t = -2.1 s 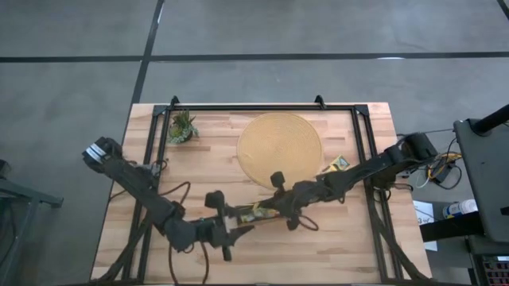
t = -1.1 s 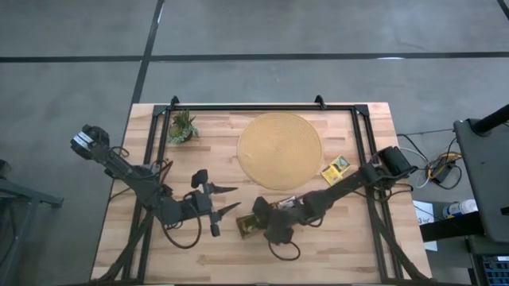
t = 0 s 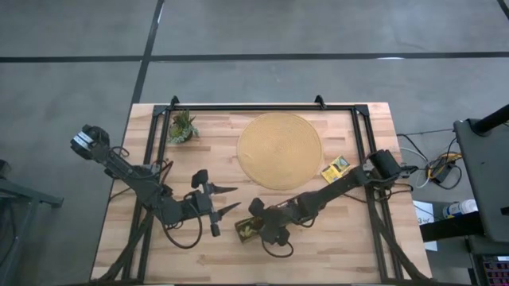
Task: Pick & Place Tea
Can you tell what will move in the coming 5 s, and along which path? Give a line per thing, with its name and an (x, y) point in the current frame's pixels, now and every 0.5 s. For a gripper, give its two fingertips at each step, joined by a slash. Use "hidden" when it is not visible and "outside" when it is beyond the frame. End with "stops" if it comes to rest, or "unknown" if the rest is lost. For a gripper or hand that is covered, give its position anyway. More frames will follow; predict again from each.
yellow tea packet: (331, 174) (331, 174) (331, 174) (331, 174) hidden hidden hidden hidden (289, 217) (279, 223) (276, 225)
robot's left gripper: (237, 187)/(240, 200) (237, 187)/(240, 200) (236, 187)/(240, 200) (236, 185)/(240, 197) (236, 185)/(240, 197) (236, 184)/(240, 196) (236, 183)/(240, 195) (247, 201)/(247, 212) (268, 210)/(268, 219) (275, 218)/(273, 228) (275, 215)/(273, 225)
robot's right gripper: (253, 229)/(253, 229) (251, 226)/(249, 224) (257, 228)/(250, 219) (279, 209)/(274, 195) (323, 167)/(331, 158) (329, 177)/(337, 171) (318, 173)/(318, 173) (295, 207)/(295, 207) (287, 217)/(287, 217) (277, 224)/(277, 224) (275, 229)/(275, 229)

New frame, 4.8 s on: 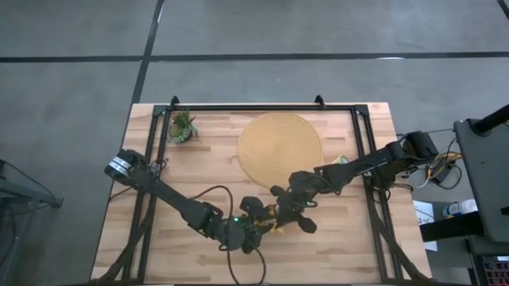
wooden tea box: (266, 218) (266, 218) (266, 218) (266, 218) (266, 218) (266, 218) (266, 214) (267, 214) (269, 213) (273, 212) (274, 211)
yellow tea packet: (276, 225) (277, 226) (275, 226) (270, 226) (262, 228) (255, 230) (250, 226) hidden hidden (254, 213) (255, 209)
robot's left gripper: (275, 216)/(273, 226) (274, 225)/(274, 227) (273, 226)/(273, 226) (265, 226)/(265, 226) (251, 237)/(251, 237) (246, 232)/(246, 232) (244, 225)/(244, 225) (238, 225)/(238, 225) (245, 224)/(245, 224) (246, 220)/(246, 222) (254, 210)/(254, 217)
robot's right gripper: (275, 228)/(275, 228) (275, 229)/(275, 229) (274, 228)/(273, 226) (280, 225)/(274, 217) (286, 197)/(285, 187) stops

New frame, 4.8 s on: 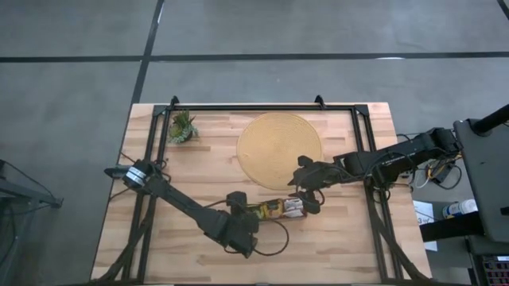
robot's left gripper: (248, 211)/(249, 218) (256, 214)/(256, 221) (253, 211)/(253, 217) (253, 209)/(253, 214) (254, 206)/(255, 211) (255, 197)/(256, 203) (253, 205)/(253, 211) (259, 214)/(259, 218) (264, 213)/(264, 213) (255, 213)/(255, 213) (256, 228)/(256, 228)

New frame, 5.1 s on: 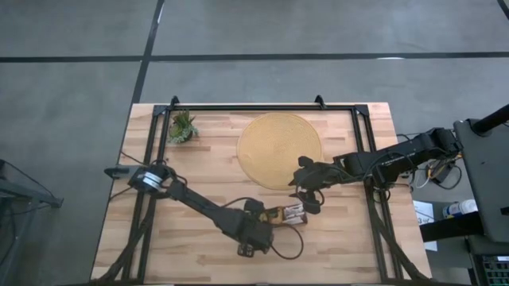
yellow and green tea packet: hidden hidden hidden hidden hidden hidden hidden hidden hidden (284, 196) (278, 206)
robot's left gripper: (257, 229)/(257, 229) (263, 234)/(263, 234) (253, 217)/(253, 217) (260, 212)/(260, 212) (250, 200)/(250, 200) (229, 186)/(229, 186) (229, 186)/(229, 186) (229, 186)/(229, 186) (229, 186)/(229, 186) (244, 197)/(244, 201) (267, 205)/(266, 215)
robot's right gripper: (289, 196)/(288, 186) (289, 196)/(288, 186) (293, 196)/(293, 186) (306, 188)/(306, 179) (324, 178)/(328, 170) (336, 163)/(343, 158) (337, 164)/(344, 161) (331, 166)/(332, 166) (287, 176)/(287, 175) (285, 198)/(284, 198) (279, 207)/(278, 207)

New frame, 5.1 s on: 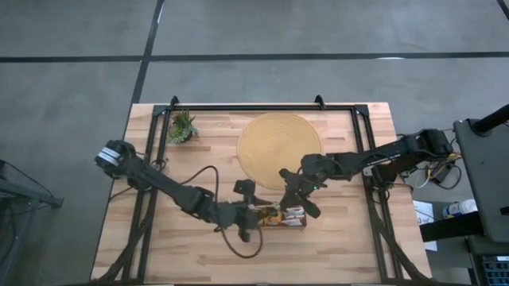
yellow and green tea packet: (276, 208) (275, 211) (274, 214) (270, 215) (262, 194) (264, 195) (269, 203) (269, 203) (266, 214) hidden hidden
robot's left gripper: (271, 203)/(270, 212) (274, 201)/(273, 208) (274, 210)/(274, 210) (265, 215)/(265, 215) (253, 193)/(253, 193) (256, 193)/(256, 193) (262, 201)/(262, 201) (260, 200)/(260, 202) (241, 188)/(243, 194) (218, 179)/(221, 185) (216, 177)/(219, 183)
robot's right gripper: (278, 209)/(278, 209) (279, 213)/(279, 213) (279, 214)/(278, 212) (278, 213)/(275, 209) (274, 209)/(270, 198) (274, 202)/(273, 190) (271, 201)/(271, 194) (273, 201)/(273, 200) (273, 215)/(273, 215) (262, 223)/(262, 223) (260, 221)/(260, 221)

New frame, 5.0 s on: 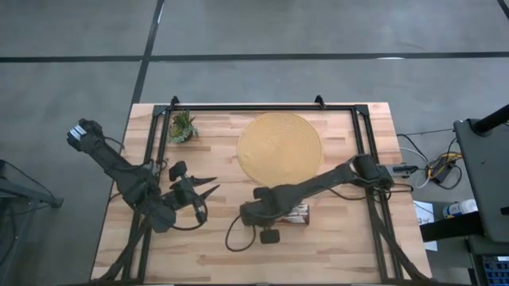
robot's right gripper: (260, 221)/(260, 221) (259, 223)/(258, 219) (262, 220)/(261, 211) (261, 240)/(259, 234) (254, 222)/(253, 218) (256, 229)/(255, 225) (257, 224)/(257, 224) (256, 220)/(256, 220) (257, 218)/(257, 218) (255, 212)/(255, 212) (254, 206)/(254, 206)

